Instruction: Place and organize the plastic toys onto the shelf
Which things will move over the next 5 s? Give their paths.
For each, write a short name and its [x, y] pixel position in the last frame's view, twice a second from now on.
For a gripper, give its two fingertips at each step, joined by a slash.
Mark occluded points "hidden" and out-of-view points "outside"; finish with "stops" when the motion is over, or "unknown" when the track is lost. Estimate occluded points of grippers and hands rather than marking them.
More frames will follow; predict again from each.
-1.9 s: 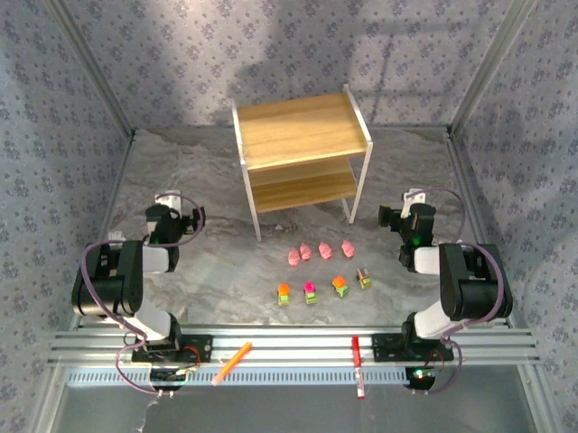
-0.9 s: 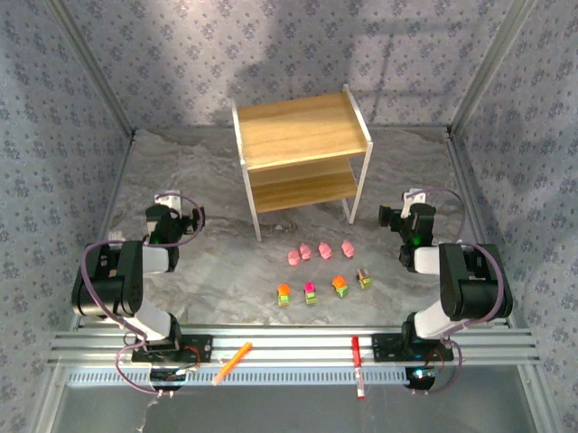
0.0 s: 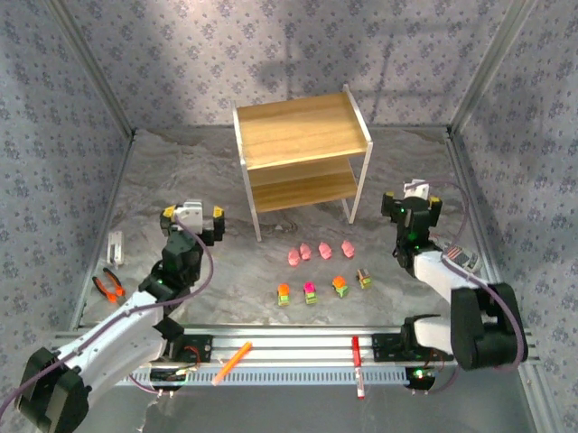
robot's left gripper: [178, 208]/[214, 208] [201, 217]/[237, 220] [226, 227]/[257, 234] [238, 232]/[266, 241] [244, 234]/[271, 244] [245, 235]/[272, 245] [247, 234]/[273, 244] [249, 234]/[276, 245] stops
robot's right gripper: [395, 194]/[428, 199] [395, 212]/[429, 226] [362, 241]/[399, 244] [356, 266]/[389, 264] [361, 274]/[383, 274] [358, 280]/[377, 279] [360, 281]/[376, 280] [358, 280]/[373, 279] [356, 281]/[372, 281] [353, 279]/[368, 280] [358, 278]/[374, 280]

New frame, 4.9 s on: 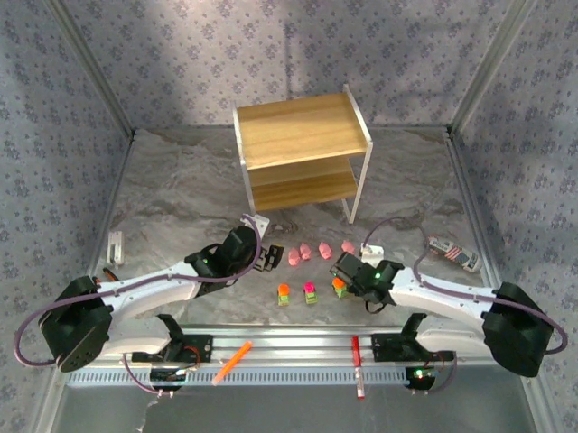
robot's left gripper: [252, 235]/[278, 246] [252, 235]/[278, 246] [252, 235]/[278, 246] [252, 236]/[278, 247] [252, 236]/[278, 247] [254, 238]/[279, 249] [259, 241]/[282, 253] [264, 255]/[286, 270] [270, 264]/[290, 281] [268, 261]/[288, 278] [266, 259]/[286, 276]
robot's right gripper: [356, 279]/[371, 282] [355, 279]/[372, 281] [356, 279]/[373, 282] [355, 277]/[370, 278] [356, 278]/[368, 279] [358, 277]/[367, 278] [361, 278]/[369, 278] [363, 276]/[371, 276] [358, 267]/[365, 268] [347, 254]/[355, 253] [333, 225]/[341, 224]

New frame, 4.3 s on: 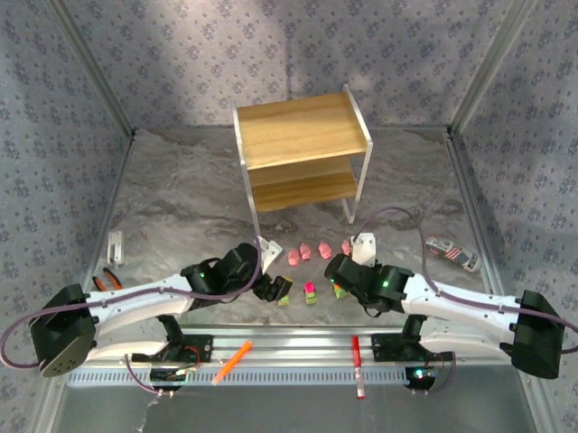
robot's right gripper: [352, 261]/[360, 260] [337, 236]/[345, 235] [332, 213]/[340, 212] [334, 201]/[342, 200] [335, 195]/[342, 194] [335, 191]/[343, 190] [334, 190]/[341, 189] [335, 187]/[342, 187] [333, 187]/[345, 187] [329, 188]/[346, 187] [327, 188]/[348, 186]

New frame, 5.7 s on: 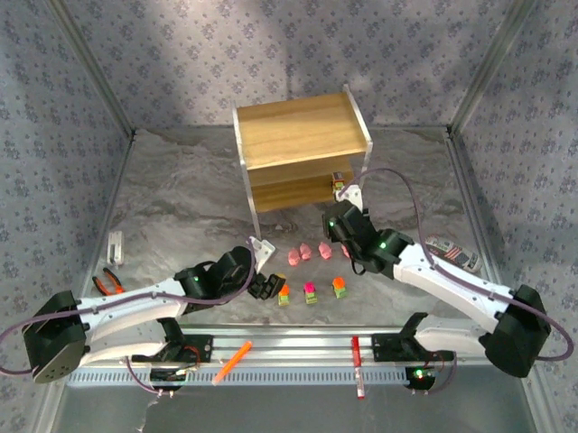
orange and green toy mixer truck: [340, 288] hidden hidden [340, 288] [340, 288] [340, 288] [340, 288] hidden hidden [338, 288] [335, 272]
robot's right gripper: [331, 215]/[352, 212] [330, 250]/[350, 247] [334, 279]/[352, 275] [337, 288]/[354, 285] [333, 291]/[349, 288] [334, 289]/[349, 287] [336, 292]/[350, 289] [333, 291]/[347, 288] [333, 291]/[344, 288] [332, 291]/[341, 288] [331, 283]/[338, 281]

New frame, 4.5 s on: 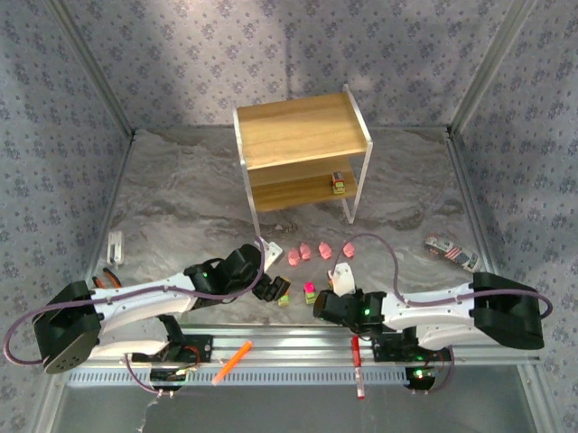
orange and green toy mixer truck: [338, 288] [335, 272] [332, 257] [330, 233] hidden hidden hidden hidden hidden hidden hidden
robot's right gripper: [332, 291]/[341, 288] [331, 284]/[338, 282] [328, 264]/[336, 262] [326, 243]/[334, 241] [324, 221]/[332, 219] [323, 201]/[331, 199] [320, 194]/[328, 192] [318, 192]/[325, 190] [315, 192]/[323, 189] stops

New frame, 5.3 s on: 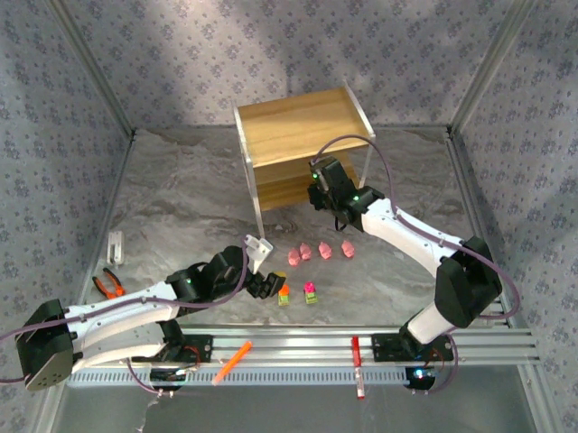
robot's right gripper: [318, 188]/[326, 186] [317, 188]/[327, 186] [317, 189]/[330, 185] [320, 192]/[335, 187] [320, 195]/[337, 190] [320, 196]/[337, 190] [319, 196]/[338, 190] [327, 212]/[345, 207] [331, 247]/[347, 241] [323, 271]/[340, 265] [311, 285]/[326, 279]

